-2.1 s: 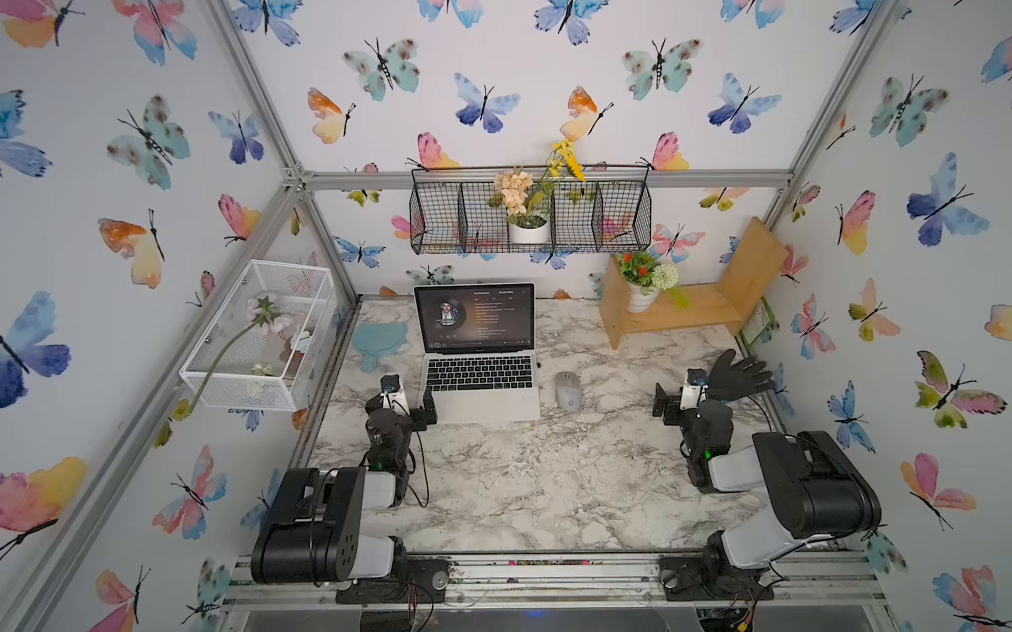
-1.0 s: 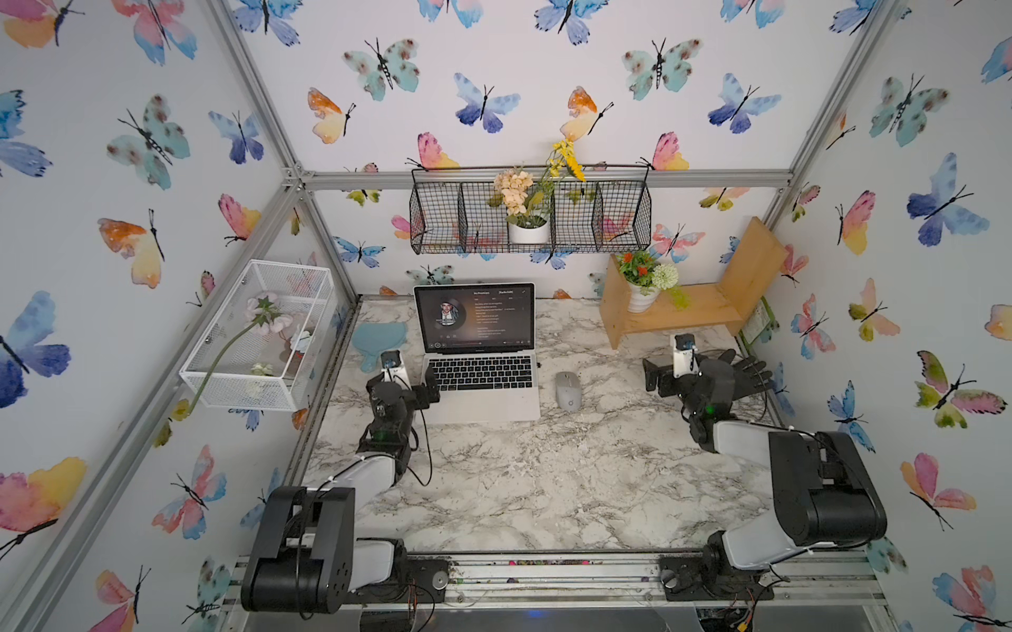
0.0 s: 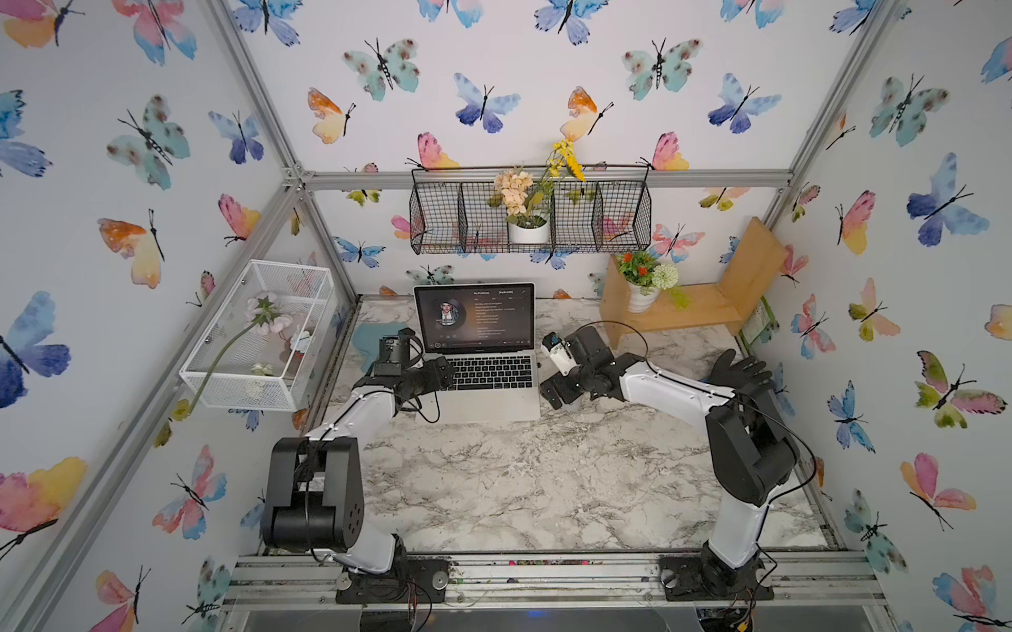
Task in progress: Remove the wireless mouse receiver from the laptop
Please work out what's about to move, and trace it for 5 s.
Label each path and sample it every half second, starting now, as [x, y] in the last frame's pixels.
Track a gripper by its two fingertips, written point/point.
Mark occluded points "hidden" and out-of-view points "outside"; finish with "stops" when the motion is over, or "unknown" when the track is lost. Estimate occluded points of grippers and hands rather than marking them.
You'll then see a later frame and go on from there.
gray wireless mouse: [568, 390] [568, 390] [567, 389] [558, 386] [547, 395] [542, 417] [542, 422] [541, 422] [488, 403] [478, 431] [481, 447]
robot's left gripper: [425, 379]/[453, 370] [420, 375]/[450, 365] [419, 372]/[449, 362] [450, 373]/[478, 381] [506, 371]/[523, 414] [544, 405]/[548, 443] [547, 412]/[550, 431] [546, 405]/[549, 423] [487, 392]/[496, 400] [473, 434]/[480, 431] [474, 453]/[482, 449]
robot's right gripper: [545, 391]/[574, 371] [552, 395]/[587, 386] [555, 393]/[579, 388] [557, 375]/[572, 369] [548, 416]/[541, 409] [552, 425]/[540, 421] [554, 427]/[543, 425] [580, 397]/[577, 387] [574, 360]/[588, 333] [560, 383]/[563, 353] [551, 371]/[550, 346]

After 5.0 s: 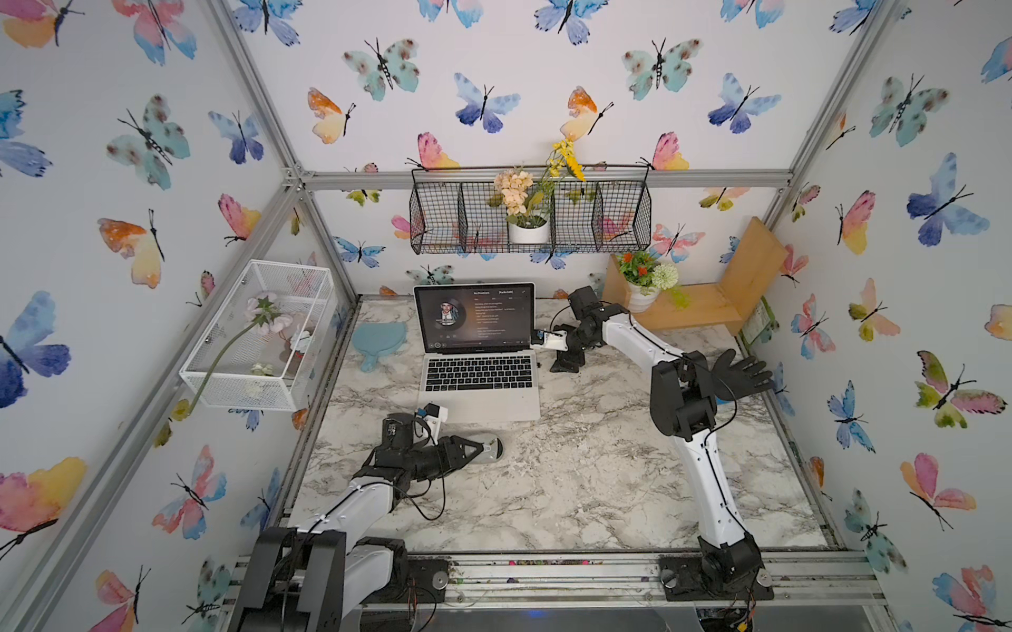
robot's left gripper: [474, 453]/[482, 449] [482, 457]/[489, 452] [484, 453]/[491, 449] [487, 454]/[495, 450] [488, 453]/[495, 449] [490, 448]/[497, 445] [489, 450]/[498, 445] [486, 449]/[499, 444] [481, 446]/[496, 441] [472, 431]/[488, 426] [466, 426]/[481, 420]
robot's right gripper: [551, 371]/[550, 346] [542, 377]/[542, 353] [549, 378]/[546, 355] [553, 379]/[551, 357] [555, 382]/[553, 359] [547, 376]/[547, 353] [542, 378]/[540, 356] stops

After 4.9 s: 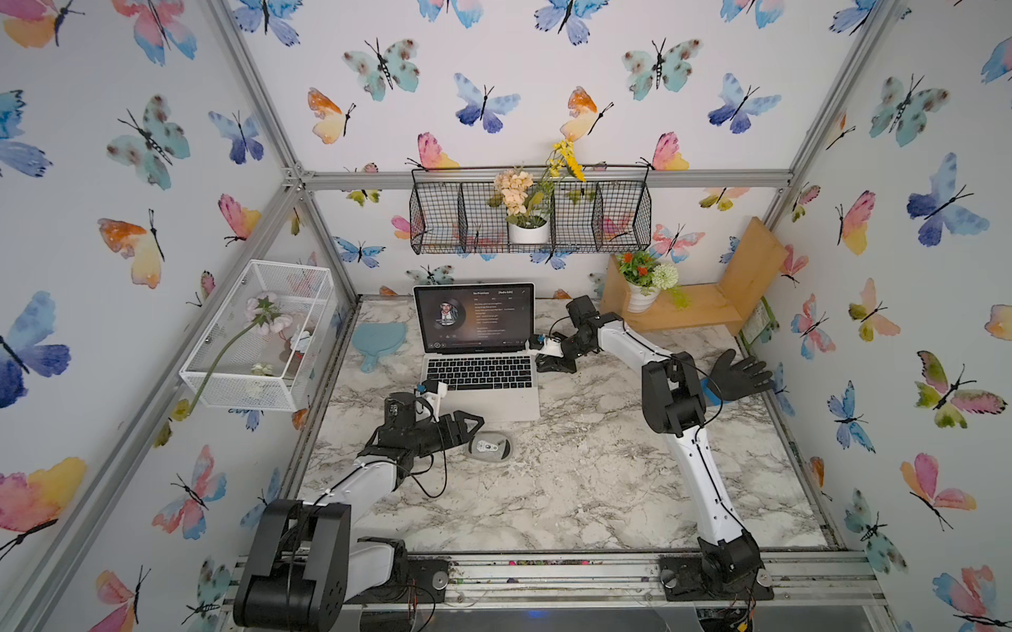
robot's left gripper: [467, 426]/[482, 421] [465, 426]/[480, 420] [461, 425]/[477, 418] [458, 423]/[474, 416] [455, 422]/[471, 415] [457, 403]/[472, 397] [472, 393]/[483, 387] [509, 389]/[516, 382] [524, 383]/[528, 375] [530, 378]/[531, 372] [532, 378]/[532, 373]
robot's right gripper: [538, 372]/[537, 363] [538, 369]/[538, 363] [539, 368]/[539, 363] [541, 368]/[540, 363] [546, 368]/[546, 364] [556, 378]/[555, 374] [559, 374]/[559, 370] [543, 384]/[542, 379] stops

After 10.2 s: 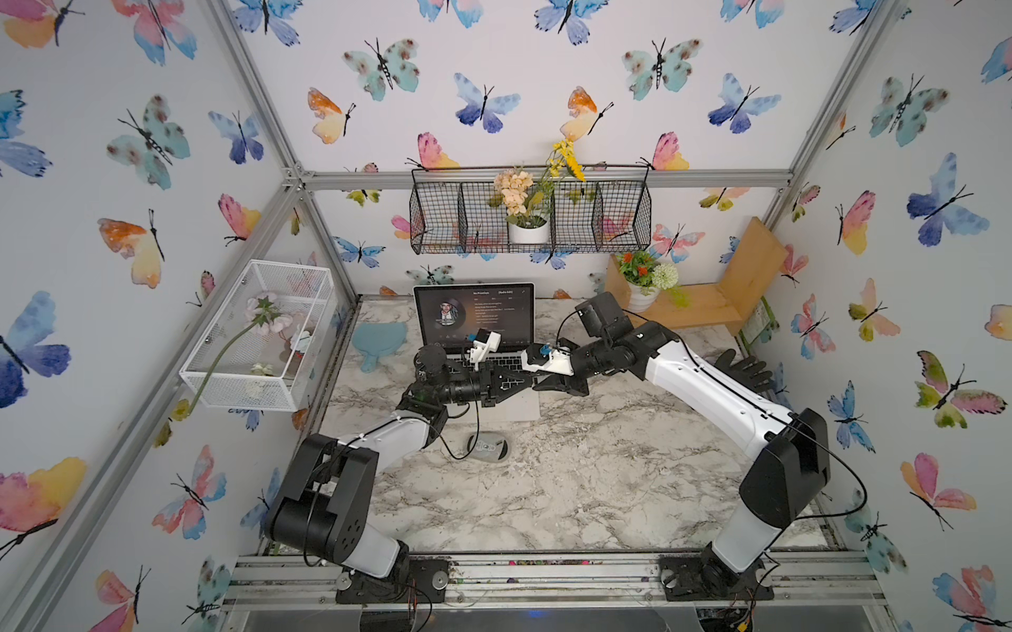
small black USB receiver: [533, 379] [531, 379] [530, 371] [532, 371] [533, 371] [534, 370] [534, 370] [534, 370] [534, 370] [533, 376] [528, 400]
robot's left gripper: [531, 381]/[531, 380] [528, 379]/[529, 378] [527, 372]/[527, 372] [527, 371]/[527, 371] [532, 368]/[533, 369] [533, 368]/[533, 368] [533, 368]/[533, 368] [533, 368]/[533, 368] [532, 367]/[533, 369] [512, 362]/[515, 366] [465, 415]/[475, 406]
robot's right gripper: [534, 389]/[533, 376] [544, 383]/[546, 357] [584, 333]/[593, 329] [547, 382]/[547, 375] [540, 376]/[539, 368] [538, 372]/[537, 366] [537, 370]/[537, 368] [537, 370]/[537, 369] [537, 370]/[537, 369] [538, 372]/[537, 371] [534, 399]/[535, 398]

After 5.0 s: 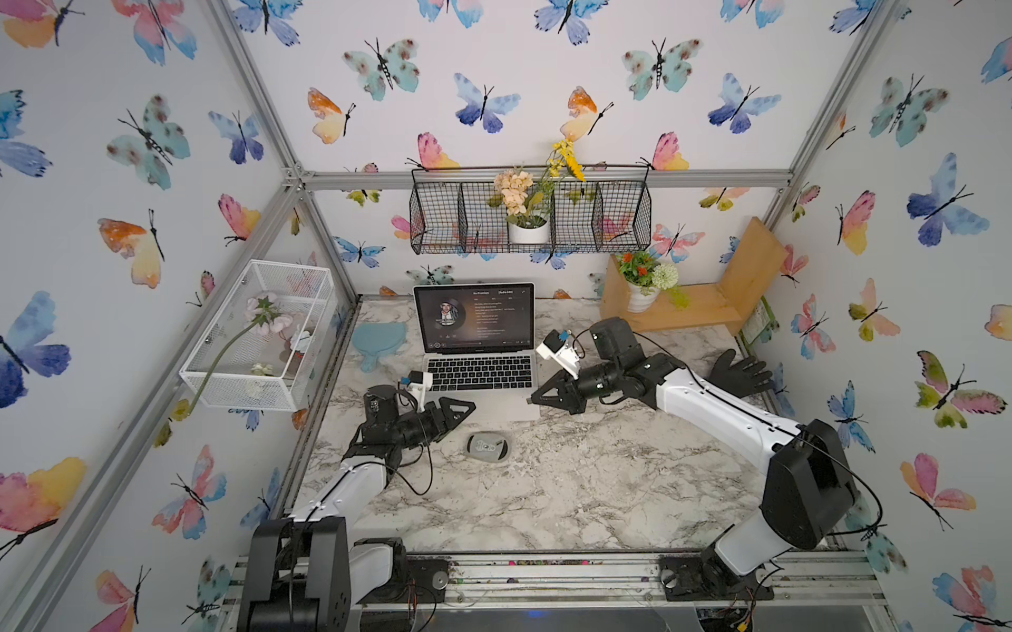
small black USB receiver: [528, 400] [509, 444] [499, 442] [495, 442] [498, 445] [500, 446] hidden hidden hidden hidden hidden
robot's left gripper: [465, 415]/[475, 406] [462, 452]/[475, 437] [465, 446]/[478, 432] [474, 449]/[484, 438] [475, 451]/[483, 442] [477, 451]/[485, 441] [479, 453]/[487, 444] [483, 438]/[489, 430] [485, 416]/[492, 409] [461, 452]/[468, 446] [456, 461]/[461, 453]
robot's right gripper: [534, 399]/[535, 398] [513, 443]/[514, 442] [498, 440]/[499, 440] [496, 439]/[497, 439] [500, 446]/[501, 445] [504, 446]/[505, 445] [505, 446]/[506, 446] [515, 443]/[515, 442] [517, 434]/[518, 433] [491, 411]/[492, 410] [465, 427]/[465, 426]

